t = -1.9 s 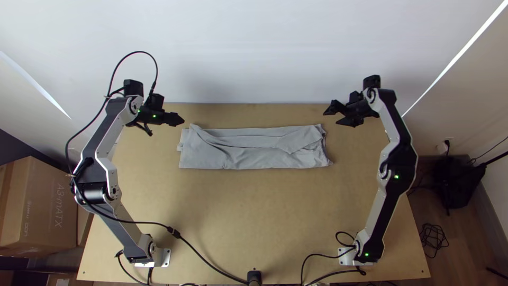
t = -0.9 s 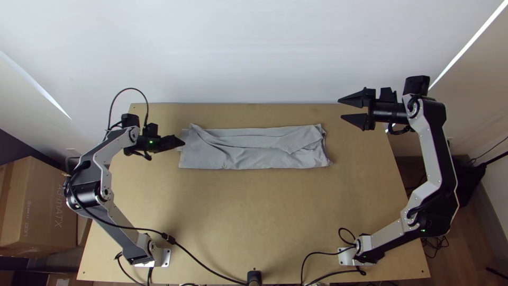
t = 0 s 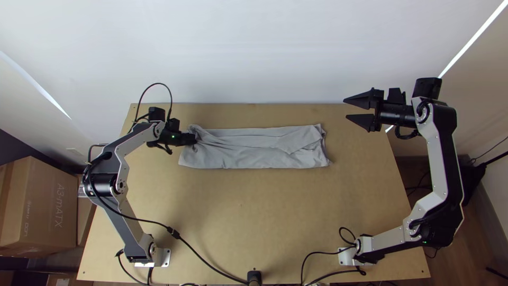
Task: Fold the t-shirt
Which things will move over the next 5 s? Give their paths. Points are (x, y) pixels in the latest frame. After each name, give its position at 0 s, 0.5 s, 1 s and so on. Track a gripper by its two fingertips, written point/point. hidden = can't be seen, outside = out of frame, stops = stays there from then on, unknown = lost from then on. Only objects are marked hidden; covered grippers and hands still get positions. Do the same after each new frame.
grey t-shirt: (254, 148) (212, 153) (216, 145) (239, 144) (247, 148) stops
robot's left gripper: (188, 144)/(201, 142) (143, 155)/(157, 148) (167, 123)/(183, 121) (218, 118)/(236, 120) (250, 128)/(267, 132) (274, 137)/(290, 144) (247, 95)/(266, 100) (197, 76)/(218, 76) (175, 74)/(196, 72) stops
robot's right gripper: (341, 98)/(345, 115) (340, 103)/(344, 120) (338, 106)/(342, 122) (344, 107)/(347, 124) (339, 117)/(342, 134) (315, 130)/(323, 143) (278, 130)/(291, 138) (245, 126)/(259, 132) (241, 136)/(257, 139) (273, 154)/(288, 158) (270, 138)/(285, 140)

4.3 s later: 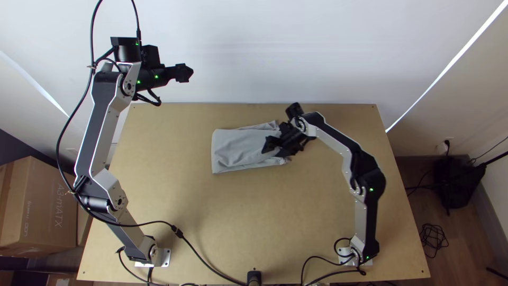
grey t-shirt: (248, 148) (248, 148) (248, 148) (248, 148) (248, 148) (248, 148) (248, 148) (248, 148) (248, 147) (248, 145) (279, 130)
robot's left gripper: (175, 74)/(196, 72) (175, 74)/(196, 72) (168, 72)/(190, 70) (164, 72)/(185, 69) (161, 69)/(183, 66) (161, 69)/(183, 66) (156, 68)/(179, 65) (151, 66)/(174, 63) stops
robot's right gripper: (259, 152)/(275, 155) (277, 147)/(292, 151) (261, 132)/(276, 134) (259, 122)/(274, 125) (273, 116)/(288, 121) (260, 140)/(276, 143) (263, 155)/(279, 159) (280, 155)/(296, 160) (273, 138)/(287, 143) (260, 136)/(273, 141) (289, 116)/(300, 127)

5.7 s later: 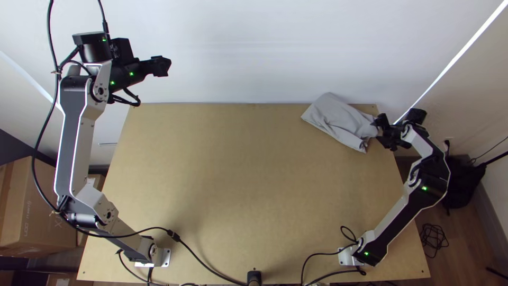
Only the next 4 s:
robot's left gripper: (151, 64)/(175, 62) (147, 62)/(172, 60) (145, 62)/(169, 60) (128, 61)/(154, 57) (98, 72)/(126, 67) (47, 96)/(85, 93) (51, 153)/(90, 148) (102, 169)/(128, 164) (129, 174)/(152, 171)
robot's right gripper: (371, 120)/(377, 136) (380, 106)/(389, 123) (344, 122)/(355, 136) (358, 138)/(372, 152) (406, 119)/(432, 128) outside (460, 182)/outside (437, 168)/(466, 175) (407, 167)/(431, 177)

